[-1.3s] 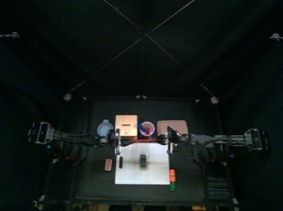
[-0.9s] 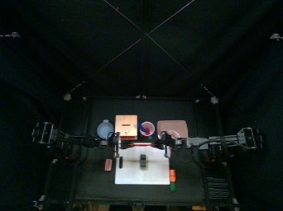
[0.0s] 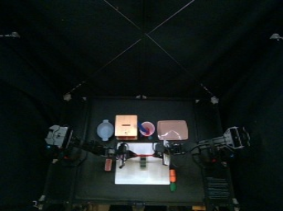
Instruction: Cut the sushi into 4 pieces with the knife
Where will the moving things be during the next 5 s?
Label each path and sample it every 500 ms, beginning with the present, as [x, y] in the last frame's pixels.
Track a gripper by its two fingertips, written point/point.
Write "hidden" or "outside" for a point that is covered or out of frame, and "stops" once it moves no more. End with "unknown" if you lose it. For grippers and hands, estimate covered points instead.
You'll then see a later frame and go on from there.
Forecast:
red knife: [143, 156] [143, 156] [143, 157] [143, 157] [143, 158] [143, 160] [143, 161] [143, 159] [143, 157] [143, 160] [144, 164]
sushi piece: [143, 157] [143, 157] [143, 154] [143, 152] [143, 150] stops
sushi piece: [143, 160] [143, 160] [143, 162] [143, 162] [143, 162] [143, 162] [143, 162] [143, 158] [143, 153] stops
left gripper: [137, 155]/[137, 156] [137, 156]/[137, 157] [137, 157]/[137, 158] [137, 157]/[137, 158] [137, 157]/[137, 158] [136, 158]/[136, 160] [136, 160]/[136, 162] [137, 158]/[137, 159] [138, 156]/[138, 157] [137, 159]/[137, 161] [137, 163]/[137, 165]
right gripper: [152, 155]/[152, 156] [152, 156]/[152, 157] [152, 156]/[152, 158] [152, 157]/[152, 158] [152, 157]/[152, 159] [152, 159]/[152, 160] [152, 161]/[152, 162] [152, 159]/[152, 160] [153, 156]/[153, 158] [152, 160]/[152, 161] [152, 164]/[152, 166]

